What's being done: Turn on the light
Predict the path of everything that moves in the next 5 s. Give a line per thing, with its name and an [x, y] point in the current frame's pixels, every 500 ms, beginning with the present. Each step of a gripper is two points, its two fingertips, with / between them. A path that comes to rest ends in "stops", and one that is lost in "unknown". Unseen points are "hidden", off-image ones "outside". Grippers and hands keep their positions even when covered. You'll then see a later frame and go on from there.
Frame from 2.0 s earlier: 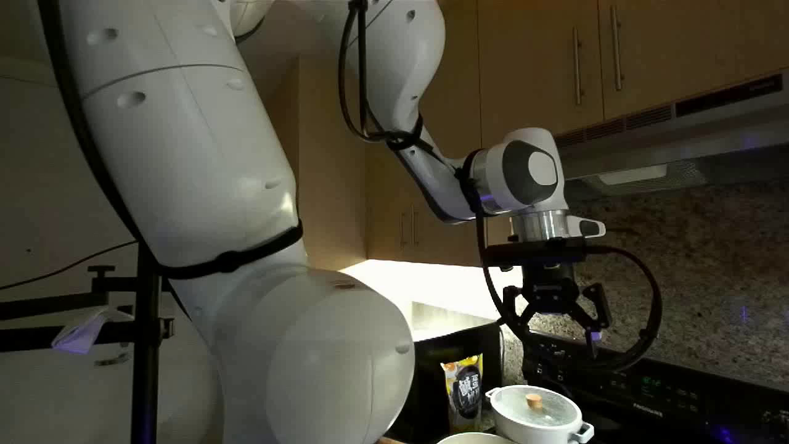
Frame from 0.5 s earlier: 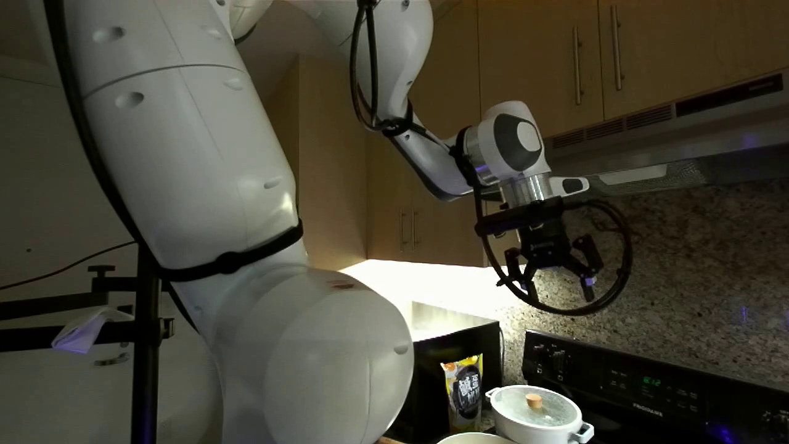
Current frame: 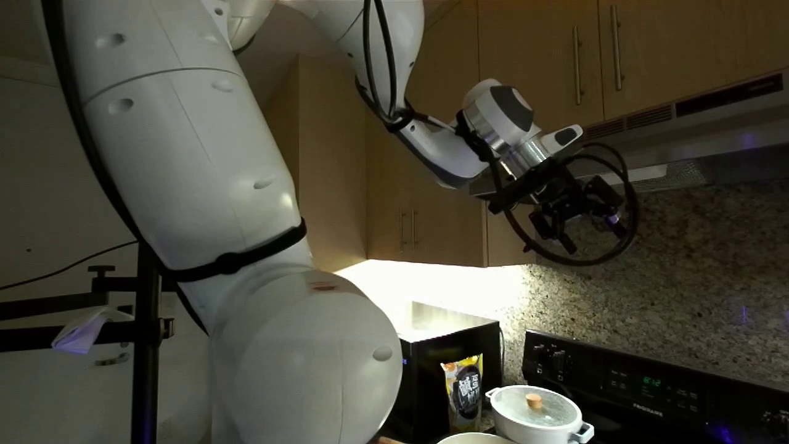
gripper: [620, 236]/[576, 252] [633, 179]/[590, 200] [634, 130]/[589, 154] [628, 105]/[583, 133] [626, 105]/[582, 133] [620, 78]/[577, 108] [610, 85]/[567, 110] [641, 87]/[593, 108] [675, 81]/[622, 103] stops

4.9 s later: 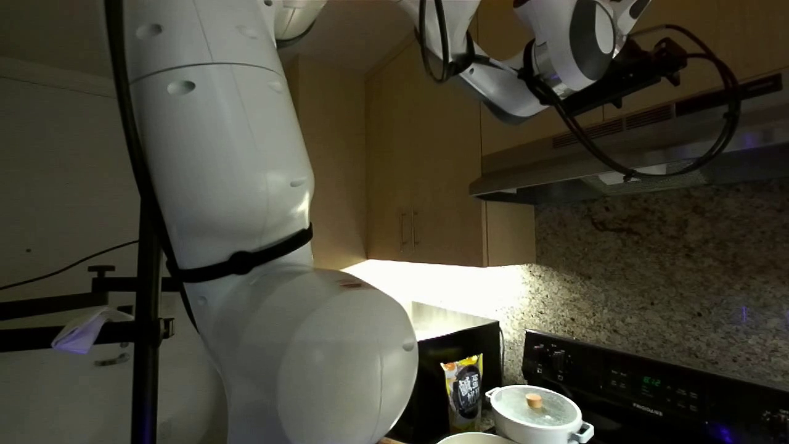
gripper: [674, 83]/[622, 103] [672, 88]/[621, 107] [674, 97]/[622, 111] [689, 92]/[635, 104] [693, 93]/[638, 104] [702, 97]/[645, 106] [706, 95]/[649, 106] [711, 96]/[654, 106] [725, 93]/[666, 106] [729, 97]/[671, 112] [728, 102]/[671, 116]

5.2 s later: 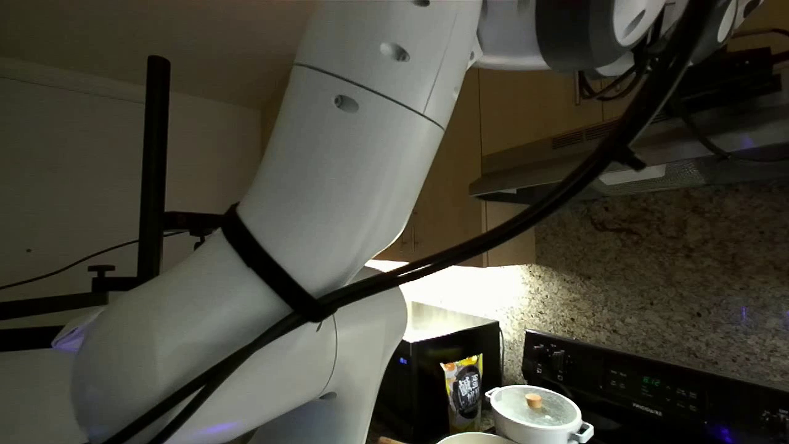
gripper: [728, 102]/[671, 115] [727, 104]/[670, 115] [716, 109]/[661, 119] [714, 110]/[659, 119] [697, 102]/[645, 113] [686, 79]/[634, 97] [680, 79]/[629, 101] [656, 94]/[608, 115] [659, 100]/[610, 121] [658, 106]/[609, 127] [668, 114]/[615, 135]

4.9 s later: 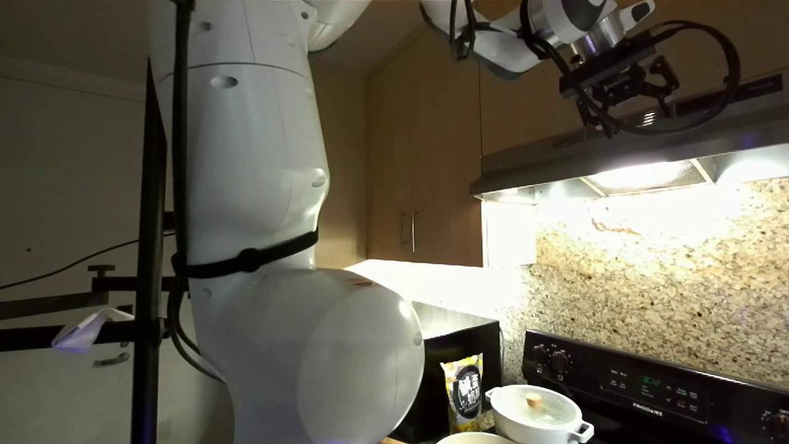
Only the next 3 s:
gripper: [666, 116]/[614, 136] [667, 116]/[611, 135] [660, 156]/[600, 169] [652, 200]/[590, 205] [628, 235]/[570, 230] [640, 275]/[578, 265] [648, 284]/[583, 274]

